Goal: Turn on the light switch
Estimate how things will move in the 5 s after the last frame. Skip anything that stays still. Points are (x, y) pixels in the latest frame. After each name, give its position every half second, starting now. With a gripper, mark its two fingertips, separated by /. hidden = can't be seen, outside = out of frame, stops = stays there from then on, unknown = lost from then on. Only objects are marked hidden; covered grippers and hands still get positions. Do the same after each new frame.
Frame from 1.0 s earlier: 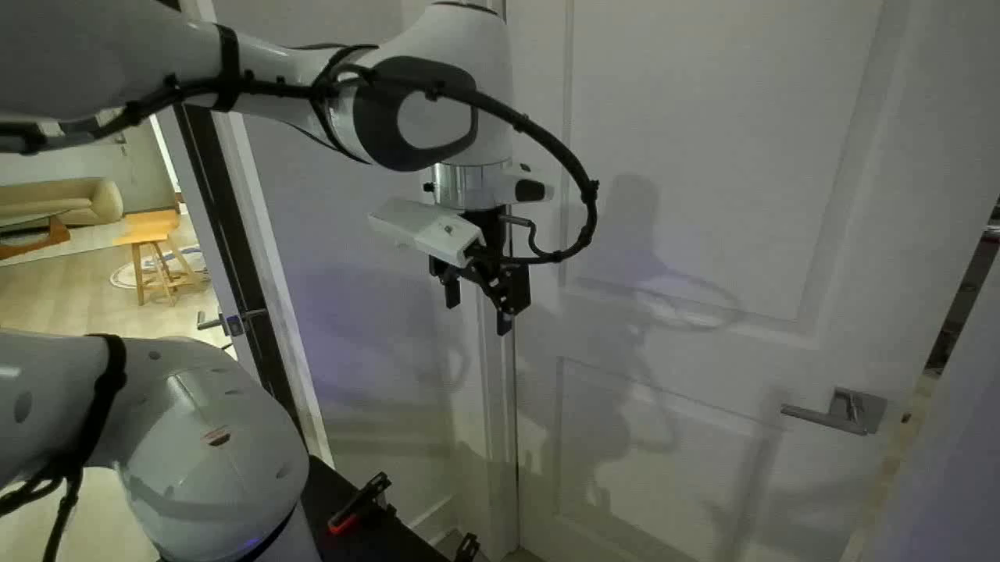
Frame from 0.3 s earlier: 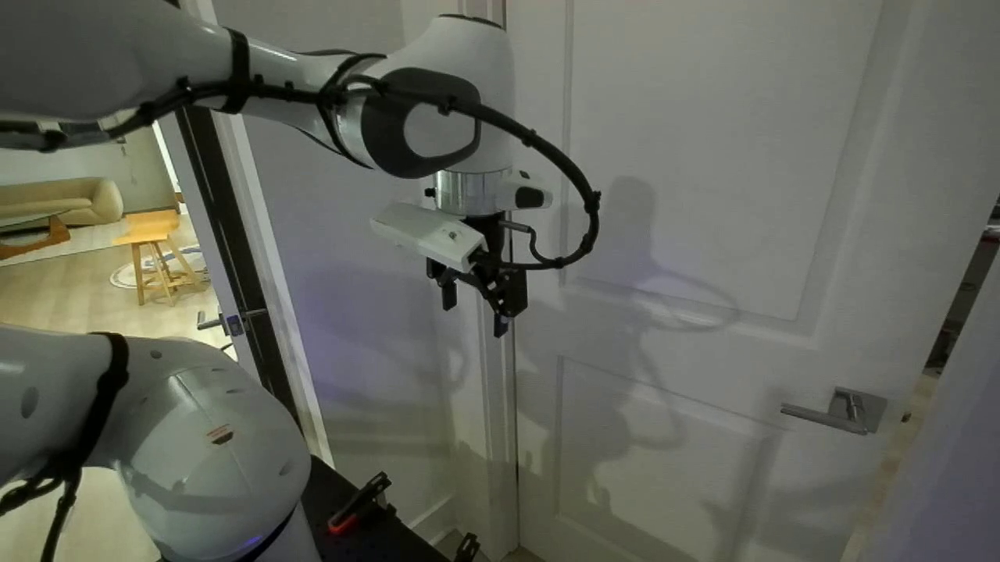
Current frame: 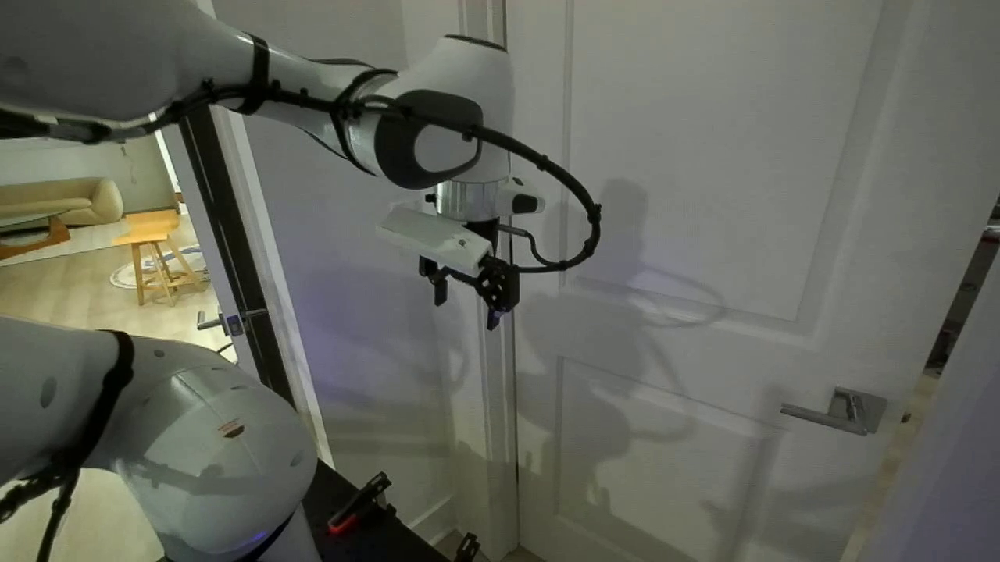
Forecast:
gripper: (493, 325)/(445, 303) (467, 307)/(420, 290) (439, 302)/(393, 290) (422, 292)/(378, 289) (422, 280)/(381, 280) (422, 260)/(389, 263) (420, 241)/(408, 243) (415, 232)/(415, 232) (420, 227)/(420, 228) (420, 221)/(420, 221) (413, 216)/(413, 216)

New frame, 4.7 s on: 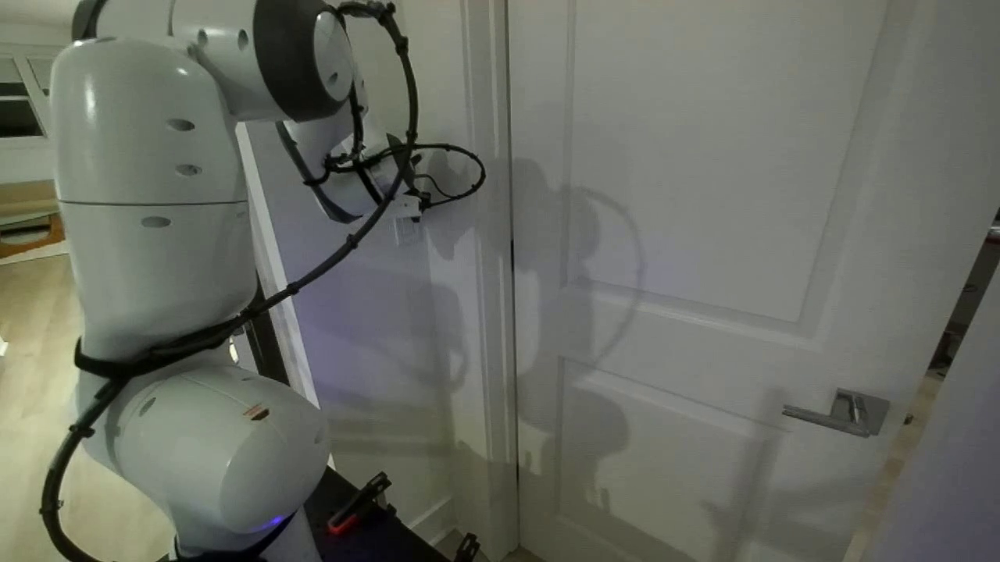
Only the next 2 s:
gripper: (416, 218)/(416, 218) (413, 216)/(412, 216) (411, 221)/(410, 221) (411, 237)/(411, 237) (410, 242)/(404, 243)

